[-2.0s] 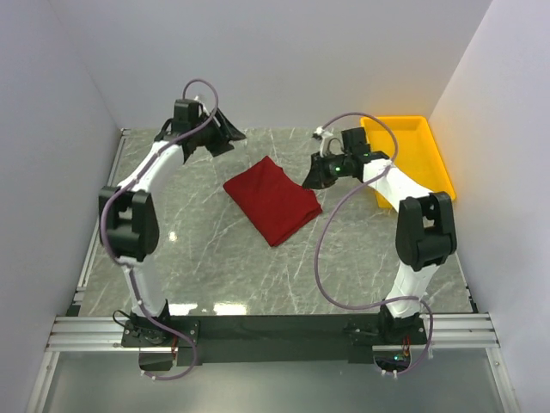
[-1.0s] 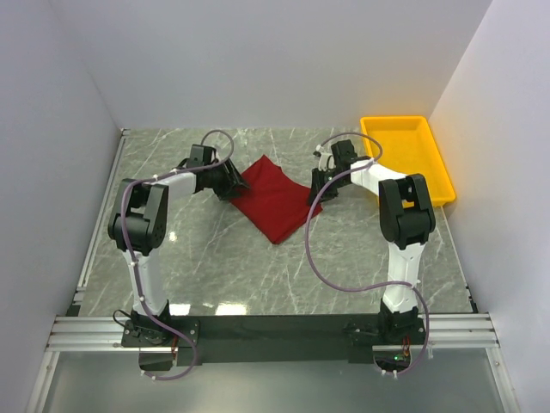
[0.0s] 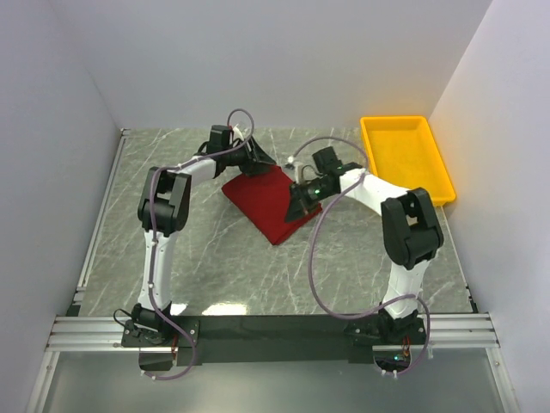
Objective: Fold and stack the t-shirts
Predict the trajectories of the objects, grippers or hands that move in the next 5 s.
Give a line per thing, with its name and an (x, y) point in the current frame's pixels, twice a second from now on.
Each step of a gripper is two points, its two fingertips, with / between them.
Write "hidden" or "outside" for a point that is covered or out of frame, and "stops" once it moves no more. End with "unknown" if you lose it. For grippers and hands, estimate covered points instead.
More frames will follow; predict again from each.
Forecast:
robot's left gripper: (269, 170)/(275, 163) (272, 169)/(277, 162) (271, 162)/(275, 155) (264, 157)/(268, 150) (228, 134)/(238, 125) (206, 155)/(221, 148) (250, 179)/(258, 171) (263, 175)/(269, 166) (260, 175)/(265, 165) (238, 158)/(244, 148) (192, 147)/(210, 138)
robot's right gripper: (285, 221)/(285, 221) (276, 235)/(276, 235) (278, 235)/(278, 235) (279, 237)/(279, 237) (299, 205)/(299, 205) (305, 206)/(305, 206) (289, 218)/(289, 218) (285, 227)/(285, 227) (286, 227)/(286, 227) (294, 214)/(294, 214) (316, 202)/(320, 199)

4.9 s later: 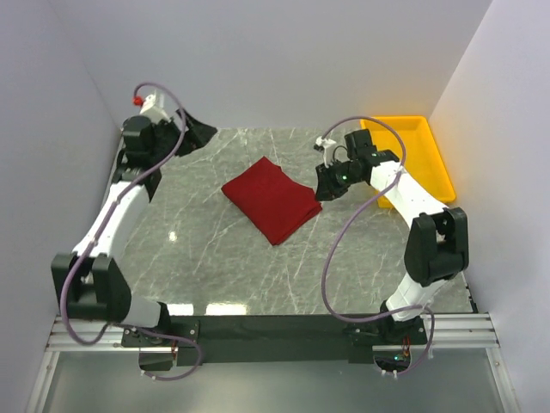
folded red t-shirt: (272, 200) (272, 200) (272, 200) (272, 200) (222, 186) (189, 181) (165, 180) (158, 181) stops
robot's left gripper: (196, 138)/(214, 130) (219, 224)/(229, 207) (237, 217)/(243, 200) (243, 205)/(244, 204) (193, 191)/(193, 190) (154, 194)/(153, 192) (140, 193)/(139, 191) (139, 205)/(133, 185) (121, 193)/(127, 175) (147, 191)/(167, 176) (137, 194)/(163, 182)
robot's right gripper: (316, 199)/(318, 198) (320, 203)/(327, 198) (323, 203)/(331, 197) (330, 196)/(338, 191) (331, 195)/(340, 190) (331, 196)/(339, 191) (332, 195)/(340, 191) (332, 195)/(340, 190) (330, 193)/(338, 189) (334, 192)/(344, 186) (356, 168)/(382, 163)

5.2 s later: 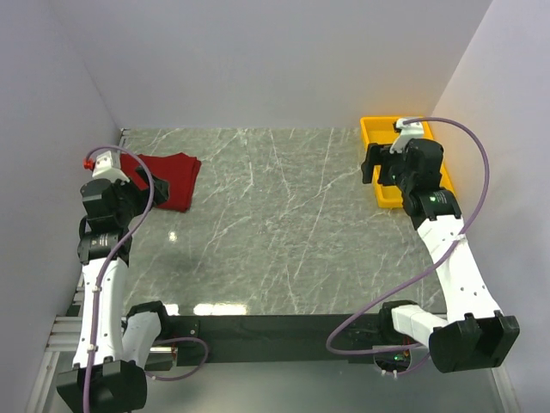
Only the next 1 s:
robot's right gripper: (364, 165)/(391, 164) (371, 170)/(399, 172) (372, 169)/(400, 171)

